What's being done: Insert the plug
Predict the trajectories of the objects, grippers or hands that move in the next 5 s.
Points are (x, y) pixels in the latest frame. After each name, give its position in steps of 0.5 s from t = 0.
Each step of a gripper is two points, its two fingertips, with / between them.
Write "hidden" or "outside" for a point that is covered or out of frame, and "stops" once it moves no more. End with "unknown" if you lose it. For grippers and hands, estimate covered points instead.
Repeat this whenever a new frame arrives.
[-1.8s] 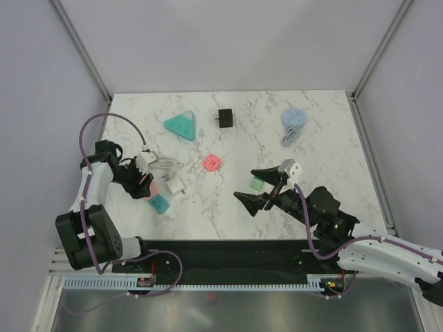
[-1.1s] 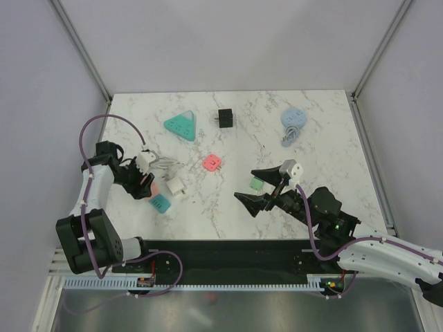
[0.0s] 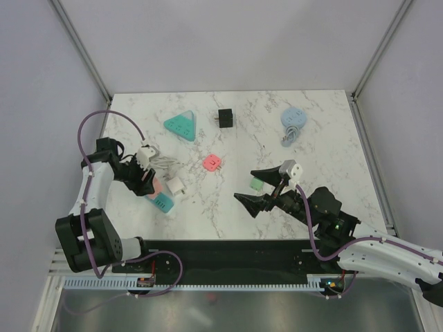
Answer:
robot's left gripper: (145, 181)/(154, 191) (147, 185)/(156, 195) (145, 184)/(154, 194) (146, 184)/(156, 194) (146, 185)/(156, 195) (145, 185)/(156, 194) (145, 190)/(155, 199) (146, 190)/(156, 199) (147, 190)/(158, 199) (148, 188)/(160, 198) (146, 178)/(162, 191)

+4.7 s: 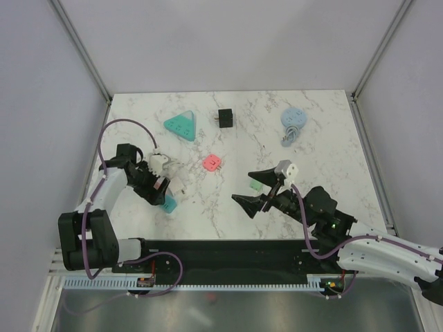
robot's left gripper: (149, 190)/(164, 202) (143, 163)/(161, 174) (140, 137)/(157, 135) (151, 178)/(151, 178) (156, 187)/(156, 187) (156, 157)/(157, 156) (189, 159)/(206, 156) (198, 165)/(213, 163) (198, 166)/(212, 165) (209, 165)/(220, 164) (231, 180)/(239, 179)
robot's right gripper: (232, 195)/(247, 174) (229, 198)/(244, 177) (228, 197)/(243, 177) (230, 195)/(246, 177) (228, 194)/(246, 176) (238, 173)/(262, 165) (252, 172)/(273, 173) (252, 177)/(272, 181) (252, 184)/(265, 186) (245, 185)/(254, 181) (236, 190)/(243, 183)

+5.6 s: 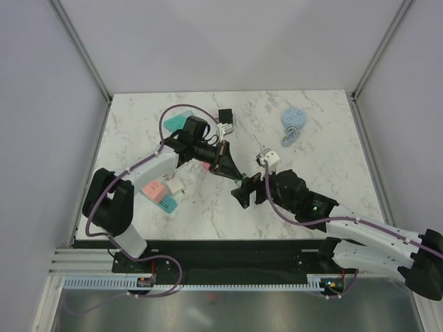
green plug adapter: (241, 181) (245, 168) (245, 164) (253, 154) (260, 144) hidden hidden hidden (269, 148) stops
round blue power strip: (293, 119) (293, 119) (293, 119) (293, 119) (293, 119) (293, 119) (289, 127) (279, 148) (271, 162) stops
robot's left gripper: (241, 178)/(241, 178) (242, 165)/(243, 164) (240, 163)/(240, 163) (238, 163)/(240, 163) (213, 152)/(222, 150) (196, 162)/(210, 162) stops
robot's right gripper: (232, 192)/(250, 180) (237, 182)/(249, 177) (240, 172)/(246, 170) (243, 163)/(245, 163) (277, 134)/(283, 135) (297, 121)/(303, 121) (294, 124)/(300, 124) (275, 158)/(281, 158) (272, 152)/(278, 153) (265, 144)/(271, 147) (265, 148)/(270, 151)

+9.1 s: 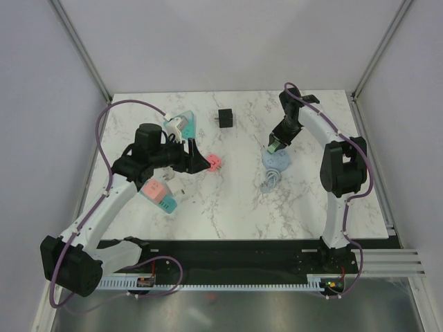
pink flat plug adapter: (212, 163) (212, 163) (212, 163) (212, 163) (212, 163) (212, 163) (212, 163) (212, 163) (212, 163) (212, 164) (221, 172)
robot's left gripper: (197, 161)/(210, 165) (197, 162)/(210, 165) (197, 162)/(210, 165) (197, 161)/(210, 165) (197, 161)/(210, 165) (195, 160)/(209, 164) (192, 161)/(207, 164) (194, 158)/(209, 160) (196, 152)/(211, 153) (199, 149)/(211, 149) (218, 162)/(226, 162)
robot's right gripper: (272, 146)/(276, 150) (273, 146)/(277, 150) (273, 147)/(277, 150) (270, 148)/(274, 152) (269, 149)/(273, 153) (266, 151)/(271, 154) (266, 147)/(273, 151) (261, 138)/(281, 147) (267, 132)/(290, 139) (266, 141)/(288, 146) (268, 138)/(290, 143)

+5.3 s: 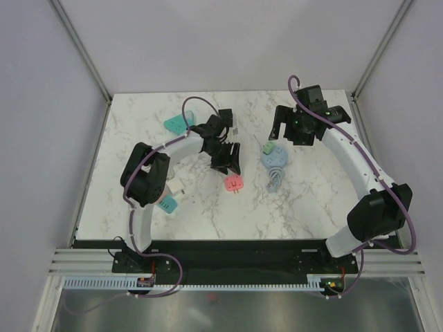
pink flat plug adapter: (233, 183) (233, 183) (233, 183) (233, 187) (233, 187) (234, 186) (243, 191) (246, 194) (248, 194) (250, 194) (250, 197)
robot's left gripper: (227, 173)/(239, 173) (223, 182)/(245, 184) (222, 183)/(242, 182) (225, 186)/(242, 186) (222, 192)/(240, 194) (229, 181)/(245, 188) (237, 186)/(248, 200) (238, 193)/(248, 208) (242, 188)/(252, 204) stops
robot's right gripper: (271, 138)/(294, 143) (269, 146)/(291, 151) (268, 153)/(289, 156) (266, 156)/(285, 159) (271, 153)/(288, 159) (263, 158)/(274, 163) (246, 183)/(258, 186) (246, 189)/(256, 192) (247, 185)/(258, 187) (247, 193)/(255, 195) (249, 197)/(250, 197)

